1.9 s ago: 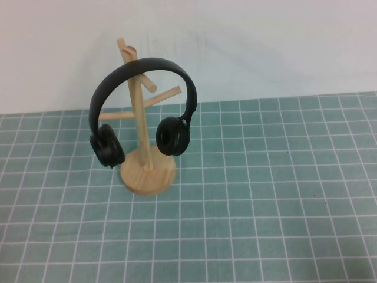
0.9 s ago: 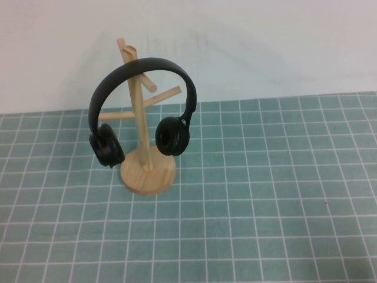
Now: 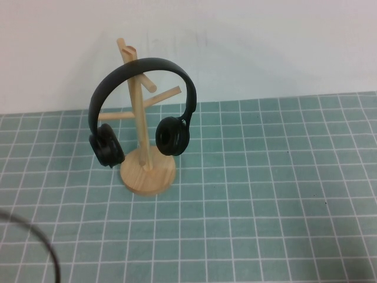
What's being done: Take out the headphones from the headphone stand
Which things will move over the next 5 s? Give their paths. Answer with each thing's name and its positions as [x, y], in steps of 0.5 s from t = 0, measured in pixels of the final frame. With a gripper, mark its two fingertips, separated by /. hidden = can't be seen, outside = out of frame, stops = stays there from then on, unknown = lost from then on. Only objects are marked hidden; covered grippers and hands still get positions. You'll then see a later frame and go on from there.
black headphones: [143, 113] [143, 113] [143, 113] [143, 113] [143, 113] [146, 107] [149, 107] [144, 91] [137, 88] [144, 93] [154, 99]
wooden headphone stand: [141, 119] [141, 119] [141, 119] [141, 119] [141, 119] [141, 118] [145, 115] [147, 110] [150, 118] [147, 125] [142, 130]
robot's left gripper: outside [29, 133]/[29, 133] [98, 129]/[98, 129] [98, 92]/[112, 107] [88, 65]/[116, 90] [87, 67]/[111, 88] [104, 66]/[119, 80] [100, 62]/[111, 71] [83, 65]/[96, 73] [107, 107]/[119, 115] [117, 91]/[128, 98]

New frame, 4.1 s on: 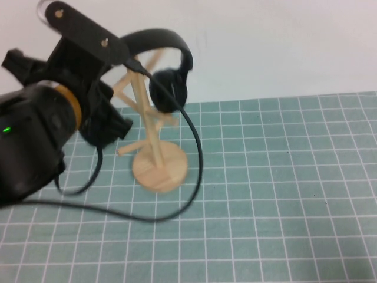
black headphones: [135, 88] [146, 94] [156, 100] [163, 108] [166, 118] [168, 138] [174, 193] [180, 248] [187, 245] stops
wooden headphone stand: [150, 120] [146, 126] [142, 132] [139, 135] stops
robot's left gripper: [84, 78]/[97, 86] [111, 97]/[123, 105] [120, 88]/[131, 96] [112, 92]/[124, 99] [119, 105]/[130, 112] [118, 128]/[129, 134] [129, 240]/[140, 249] [138, 247]/[148, 253] [149, 235]/[159, 240] [146, 249]/[155, 254] [139, 236]/[162, 249]

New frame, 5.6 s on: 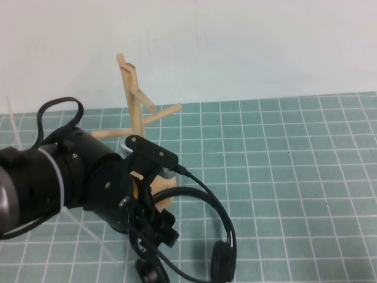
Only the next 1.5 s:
robot's left gripper: [133, 218]/[159, 236] [160, 237]/[163, 240] [111, 241]/[111, 241] [104, 236]/[104, 237]

